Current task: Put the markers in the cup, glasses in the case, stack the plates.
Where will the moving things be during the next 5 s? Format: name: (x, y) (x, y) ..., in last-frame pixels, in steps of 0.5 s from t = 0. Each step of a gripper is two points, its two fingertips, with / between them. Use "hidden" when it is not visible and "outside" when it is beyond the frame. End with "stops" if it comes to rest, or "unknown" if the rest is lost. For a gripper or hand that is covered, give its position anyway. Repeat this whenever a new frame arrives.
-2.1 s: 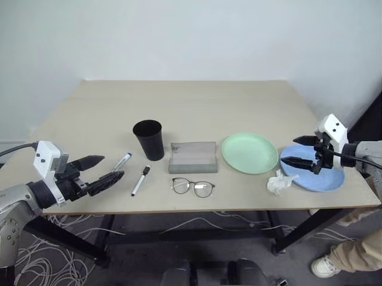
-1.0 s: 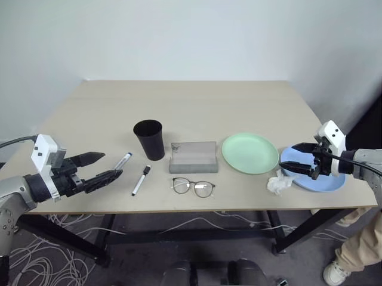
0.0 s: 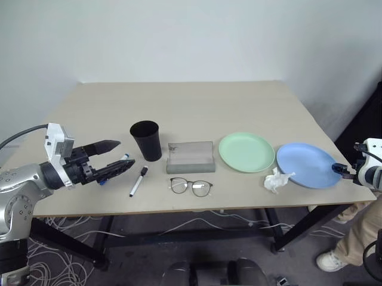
blue plate: (309, 166) (306, 164) (304, 164) (302, 163) (301, 162) (303, 148) (274, 138) (251, 143) (246, 147) (241, 151) (240, 151)
right gripper: (334, 172)/(332, 166) (335, 169)/(333, 162) (335, 167)/(333, 161) (327, 167)/(326, 162) (324, 168)/(322, 164) (330, 155)/(329, 152) (300, 145)/(299, 142) (275, 146)/(273, 142) (268, 149)/(264, 142) (261, 152)/(255, 142) (277, 155)/(268, 154)

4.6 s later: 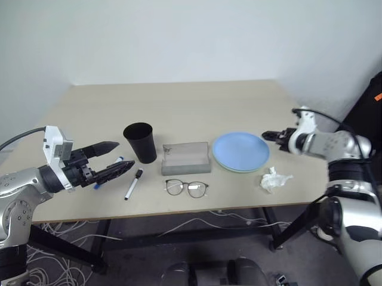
crumpled white tissue: (275, 180) (274, 180) (273, 180) (272, 180) (272, 177) (264, 153) (249, 139) (245, 145) (246, 148) (247, 148) (250, 148)
left gripper: (119, 144)/(135, 161) (121, 143)/(137, 161) (123, 142)/(138, 161) (123, 142)/(138, 161) (123, 142)/(138, 161) (122, 141)/(137, 160) (122, 141)/(137, 160) (125, 140)/(140, 160) (144, 143)/(154, 166) (176, 157)/(176, 184) (190, 169)/(184, 195)
right gripper: (269, 142)/(262, 135) (279, 158)/(269, 159) (286, 173)/(274, 180) (278, 180)/(270, 185) (271, 181)/(269, 183) (265, 156)/(263, 159) (250, 141)/(248, 144) (252, 137)/(245, 146) (263, 130)/(252, 147) (263, 139)/(255, 159) (260, 150)/(254, 171)

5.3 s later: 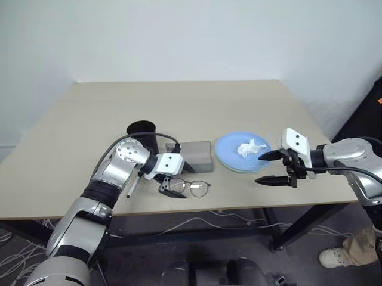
eyeglasses: (188, 187) (190, 189) (190, 189) (190, 188) (194, 188) (198, 182) (198, 171) (198, 160) (191, 159) (196, 163) (195, 164)
left gripper: (195, 172)/(187, 198) (193, 182)/(190, 194) (194, 182)/(191, 194) (195, 182)/(192, 194) (197, 182)/(195, 188) (200, 178)/(199, 181) (200, 167)/(199, 170) (200, 157)/(199, 159) (193, 157)/(192, 159) (199, 162)/(198, 164) (198, 166)/(196, 168)

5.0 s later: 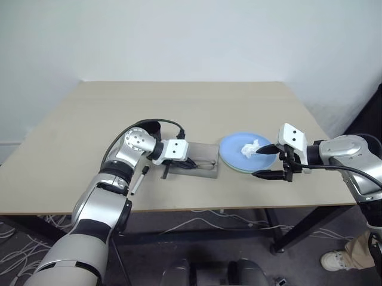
eyeglasses: (195, 164) (192, 163) (193, 164) (192, 164) (193, 164) (193, 160) (192, 159) (192, 160) (192, 160) (189, 170) (185, 183)
left gripper: (198, 166)/(196, 168) (191, 163)/(190, 172) (192, 153)/(190, 167) (196, 152)/(195, 167) (198, 159)/(195, 174) (197, 162)/(196, 165) (193, 159)/(192, 161) (193, 158)/(192, 161) (193, 157)/(192, 160) (190, 170)/(189, 173) (187, 182)/(185, 185)

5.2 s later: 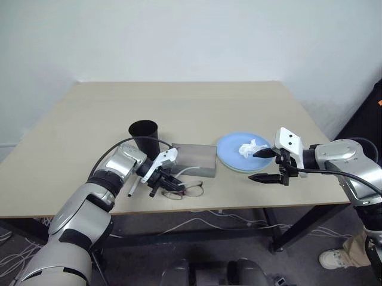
eyeglasses: (184, 188) (185, 183) (196, 181) (203, 179) (202, 179) (202, 179) (203, 179) (203, 179) (204, 178) (217, 158) (208, 165)
left gripper: (186, 187)/(184, 190) (183, 180)/(183, 188) (184, 162)/(184, 178) (187, 148)/(187, 168) (199, 159)/(196, 179) (209, 179)/(206, 193) (210, 177)/(208, 189) (212, 175)/(211, 185) (210, 180)/(209, 183) (223, 156)/(222, 160) (214, 160)/(213, 163)

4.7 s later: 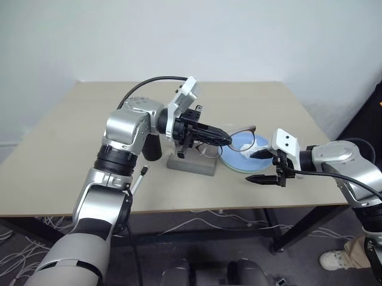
eyeglasses: (226, 144) (196, 179) (181, 191) (177, 193) (180, 181) (190, 164) (195, 155) (189, 158) (183, 162) (182, 167) (182, 173)
gray glasses case: (193, 159) (192, 159) (192, 159) (190, 159) (191, 159) (190, 159) (190, 159) (188, 159) (186, 159) (184, 163) (184, 169)
left gripper: (232, 139)/(231, 143) (202, 173)/(201, 177) (187, 187)/(186, 189) (183, 187)/(182, 190) (185, 176)/(184, 179) (197, 162)/(195, 165) (201, 155)/(201, 158) (195, 158)/(194, 161) (188, 162)/(188, 165) (187, 168)/(186, 171) (187, 172)/(186, 175)

